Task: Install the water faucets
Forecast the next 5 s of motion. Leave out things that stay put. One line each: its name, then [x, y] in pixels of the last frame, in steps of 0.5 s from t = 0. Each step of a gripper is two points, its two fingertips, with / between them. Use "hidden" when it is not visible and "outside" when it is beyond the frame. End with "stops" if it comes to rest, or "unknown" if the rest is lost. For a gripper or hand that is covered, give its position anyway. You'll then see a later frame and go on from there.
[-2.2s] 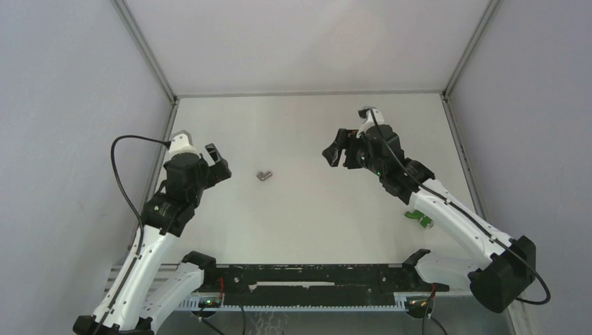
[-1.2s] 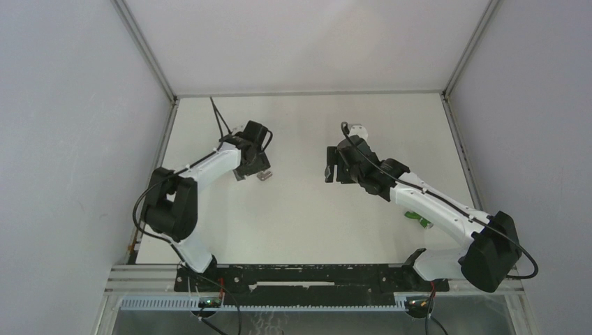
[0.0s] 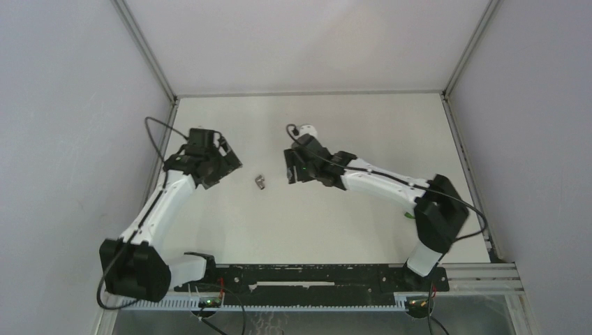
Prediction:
small metal pipe fitting: [260, 181] hidden hidden hidden hidden [265, 186] [276, 185] stops
robot's left gripper: [219, 179]/[239, 165] [190, 187]/[206, 166] [194, 189]/[210, 168] [197, 190]/[213, 170] [200, 188]/[215, 167] [201, 188]/[216, 168] [243, 187]/[256, 175] [264, 188]/[275, 179] [273, 183]/[279, 176] [280, 180]/[281, 179] [274, 177]/[276, 176]
robot's right gripper: [289, 176]/[307, 171] [251, 190]/[262, 185] [256, 189]/[267, 184] [259, 188]/[271, 178] [260, 184]/[268, 178] [261, 183]/[261, 183] [284, 188]/[284, 188] [280, 189]/[280, 189] [279, 187]/[279, 187] [279, 187]/[279, 187] [281, 186]/[294, 181]

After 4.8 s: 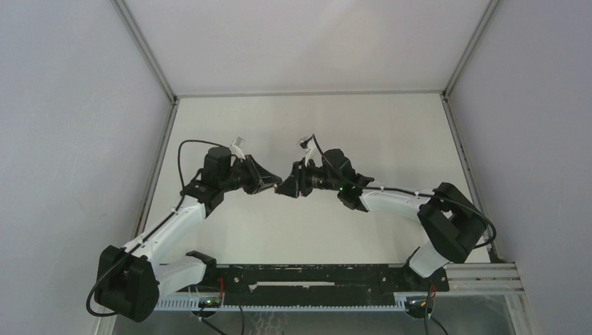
green plastic faucet: hidden hidden [421, 215] [421, 215] [421, 215] [420, 213] [418, 210] [404, 201] [381, 192] [375, 192] [369, 192]
robot's left gripper: [278, 181]/[280, 180] [275, 180]/[278, 179] [280, 192]/[283, 192] [281, 192]/[285, 193] [276, 189]/[290, 192] [278, 165]/[299, 166] [266, 144]/[286, 141] [266, 145]/[286, 141] [265, 144]/[285, 141] [270, 146]/[289, 143] [276, 154]/[293, 150]
robot's right gripper: [277, 188]/[282, 185] [319, 168]/[336, 168] [392, 170]/[411, 181] [397, 177]/[416, 188] [401, 180]/[420, 192] [421, 197]/[435, 216] [421, 204]/[432, 221] [404, 195]/[413, 206] [369, 194]/[384, 208] [368, 194]/[386, 199] [366, 198]/[375, 199]

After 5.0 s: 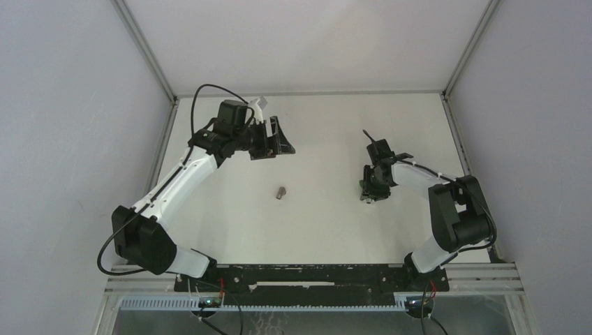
green plastic faucet: [368, 192] [336, 200] [333, 200] [327, 203] [323, 203] [321, 204] [321, 202] [319, 195] [312, 185] [312, 182] [312, 179]
robot's left gripper: [277, 154]/[294, 151] [269, 151]/[286, 147] [270, 158]/[286, 154] [297, 179]/[309, 176] [314, 196]/[324, 192] [323, 190]/[330, 188] [328, 194]/[330, 193] [316, 179]/[320, 177] [304, 181]/[308, 177] [303, 179]/[307, 175] [287, 169]/[306, 152]
robot's right gripper: [364, 199]/[373, 200] [337, 213]/[347, 209] [331, 212]/[340, 207] [327, 217]/[331, 206] [324, 216]/[326, 204] [324, 218]/[325, 206] [324, 219]/[326, 207] [321, 212]/[332, 184] [302, 201]/[317, 178] [304, 186]/[308, 182] [315, 177]/[319, 173]

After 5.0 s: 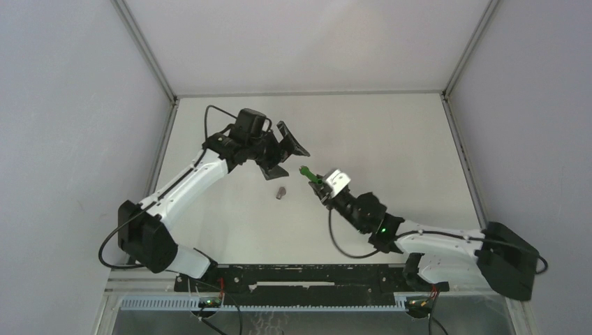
green plastic faucet: [312, 179] [328, 183] [327, 189] [327, 191] [327, 191] [327, 192] [326, 193] [329, 192] [343, 180] [357, 181] [359, 185]
robot's left gripper: [289, 172]/[308, 154] [295, 172]/[305, 172] [308, 185]/[308, 192] [312, 189]/[311, 193] [313, 190]/[313, 191] [313, 190]/[313, 192] [312, 193]/[312, 194] [312, 193]/[312, 195] [284, 168]/[300, 172] [267, 187]/[285, 188] [271, 188]/[285, 190]
robot's right gripper: [312, 180]/[316, 176] [329, 177]/[331, 174] [324, 185]/[324, 183] [324, 185]/[323, 183] [324, 189]/[323, 183] [318, 192]/[316, 187] [316, 191]/[315, 187] [314, 193]/[313, 191] [338, 172]/[341, 171] [354, 177]/[359, 177] [354, 179]/[359, 180]

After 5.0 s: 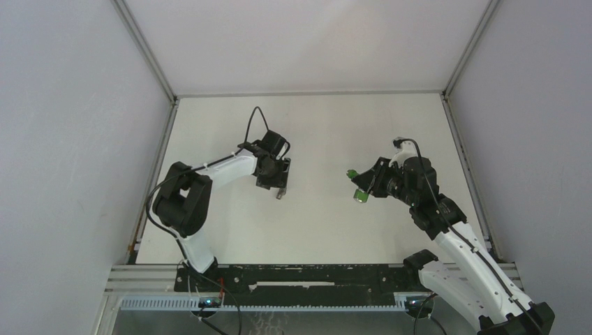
small metal pipe fitting: [281, 192] [281, 193] [285, 191] [293, 181] [299, 174] [297, 177] stops
green plastic faucet: [359, 185] [358, 186] [356, 184] [349, 177] [343, 174] [334, 185] [331, 190] stops
robot's left gripper: [271, 188]/[285, 189] [280, 194]/[289, 196] [283, 193]/[287, 193] [299, 167]/[302, 166] [302, 173]/[303, 171] [301, 175]/[301, 173] [301, 180]/[301, 178] stops
robot's right gripper: [354, 179]/[359, 180] [353, 180]/[358, 180] [353, 180]/[358, 181] [339, 189]/[344, 184] [339, 159]/[345, 153] [325, 179]/[329, 171] [319, 191]/[322, 184] stops

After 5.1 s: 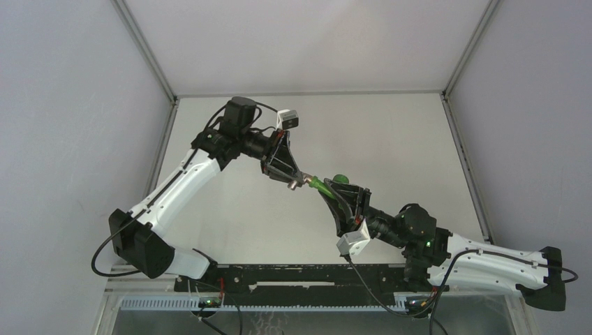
green plastic faucet: [329, 188] [328, 189] [327, 188] [327, 188] [326, 188] [326, 188] [325, 190] [327, 191] [327, 190] [324, 185] [320, 180]
robot's right gripper: [318, 189]/[321, 183] [317, 192]/[320, 186] [316, 189]/[319, 183] [316, 189]/[319, 183] [316, 188]/[319, 182] [314, 189]/[317, 183] [313, 191]/[317, 184] [313, 191]/[316, 183] [312, 193]/[315, 184] [310, 185]/[310, 178] [309, 187]/[308, 185]

